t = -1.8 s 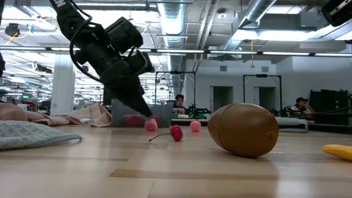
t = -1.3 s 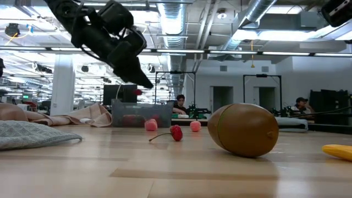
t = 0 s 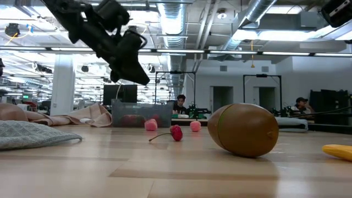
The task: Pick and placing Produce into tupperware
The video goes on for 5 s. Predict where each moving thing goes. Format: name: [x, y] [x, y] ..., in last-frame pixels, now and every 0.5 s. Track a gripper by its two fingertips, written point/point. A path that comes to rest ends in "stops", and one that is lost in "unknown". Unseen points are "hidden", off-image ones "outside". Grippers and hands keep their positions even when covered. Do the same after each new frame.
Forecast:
red cherry with stem: [176, 133] [176, 133] [176, 133] [176, 133] [176, 133] [176, 132] [177, 131] [173, 85] [157, 77] [147, 91] hidden
robot's left gripper: [147, 83]/[148, 81] [141, 76]/[142, 70] [142, 97]/[147, 91] [152, 115]/[157, 113] [155, 136]/[161, 138] [160, 137]/[165, 139] [166, 137]/[166, 137] [170, 88]/[170, 88] [149, 72]/[149, 72] [142, 102]/[143, 102] [155, 82]/[160, 79]

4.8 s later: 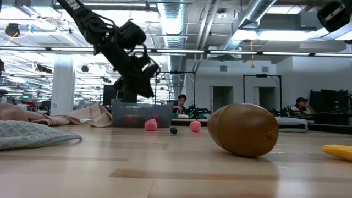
robot's left gripper: [148, 98]/[152, 97] [159, 43]/[161, 37] outside outside outside [107, 2]/outside [107, 5]/outside [107, 8]/outside [107, 10]/outside stops
robot's right gripper: outside outside [285, 5]/[284, 8] [272, 8]/[271, 14] [254, 47]/[260, 53] [237, 79]/[239, 82] [229, 101]/[228, 104] [221, 120]/[220, 121] [217, 128]/[217, 127] [215, 126]/[215, 126] [191, 101]/[192, 102]

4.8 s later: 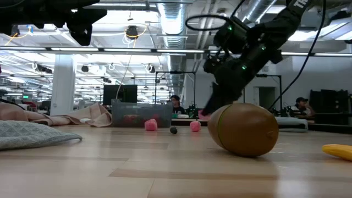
pink fruit chunk: [204, 115] [179, 82] [159, 92] [147, 120] stops
robot's left gripper: [107, 11]/[100, 1] [107, 11]/[100, 1] [107, 13]/[100, 3] [107, 16]/[100, 5] [106, 17]/[100, 7] [107, 19]/[102, 9] [107, 22]/[101, 12] [107, 23]/[102, 13] [108, 23]/[102, 14] [108, 25]/[103, 15] [110, 28]/[105, 19]
robot's right gripper: [203, 114]/[203, 115] [177, 80]/[179, 81] [158, 91]/[160, 92] [151, 85]/[155, 88] [152, 79]/[158, 83] [165, 78]/[169, 82] [182, 99]/[186, 102] [195, 112]/[198, 112] [191, 112]/[195, 114] [197, 127]/[203, 128] [193, 129]/[198, 130]

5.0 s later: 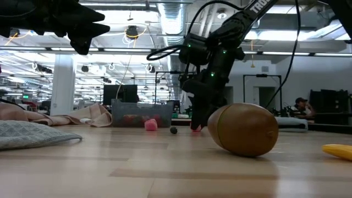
rounded pink fruit chunk: [196, 127] [181, 111] [169, 104] [163, 112] [156, 120] stops
robot's left gripper: [110, 28]/[105, 19] [110, 28]/[105, 19] [110, 28]/[105, 19] [110, 26]/[105, 17] [110, 27]/[105, 18] [110, 28]/[105, 18] [110, 29]/[105, 21] [109, 31]/[105, 22] [112, 38]/[109, 30] stops
robot's right gripper: [193, 129]/[198, 130] [186, 122]/[188, 122] [160, 87]/[163, 89] [153, 74]/[156, 78] [147, 88]/[153, 93] [146, 76]/[153, 84] [158, 53]/[163, 62] [160, 63]/[164, 70] [181, 68]/[184, 75] [209, 80]/[208, 89] [186, 80]/[189, 87]

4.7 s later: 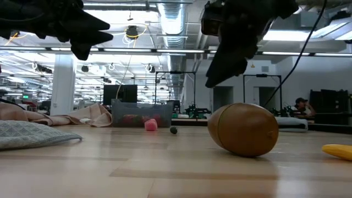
dark blueberry: [173, 130] [173, 130] [173, 130] [173, 130] [173, 130] [173, 130] [173, 130] [157, 112] [149, 86] hidden hidden
robot's left gripper: [113, 36]/[110, 28] [113, 37]/[111, 29] [114, 39]/[111, 31] [114, 39]/[112, 30] [114, 39]/[111, 31] [114, 39]/[111, 31] [114, 39]/[111, 31] [114, 39]/[111, 31] [114, 39]/[111, 31] [114, 39]/[111, 31] [115, 42]/[113, 34]
robot's right gripper: [208, 77]/[207, 87] [182, 97]/[187, 102] [178, 105]/[183, 109] [175, 119]/[181, 121] [174, 130]/[180, 130] [170, 129]/[176, 130] [171, 132]/[174, 132] [157, 116]/[159, 117] [143, 81]/[146, 83] [151, 80]/[155, 84] [149, 68]/[157, 77]

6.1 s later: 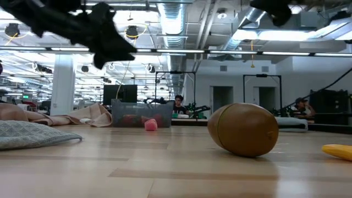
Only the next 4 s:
pink fruit cube: [151, 125] [151, 125] [151, 125] [151, 125] [151, 125] [151, 125] [158, 119] [173, 94] [151, 85]
robot's left gripper: [134, 58]/[136, 52] [157, 85]/[160, 81] [150, 104]/[152, 101] [143, 111]/[149, 109] [147, 124]/[152, 124] [149, 131]/[154, 131] [159, 125]/[161, 125] [178, 85]/[180, 85] [152, 81]/[155, 81]
robot's right gripper: outside/[249, 3] outside outside/[312, 22] outside/[309, 25] [347, 1]/[309, 29] [346, 13]/[308, 39] stops

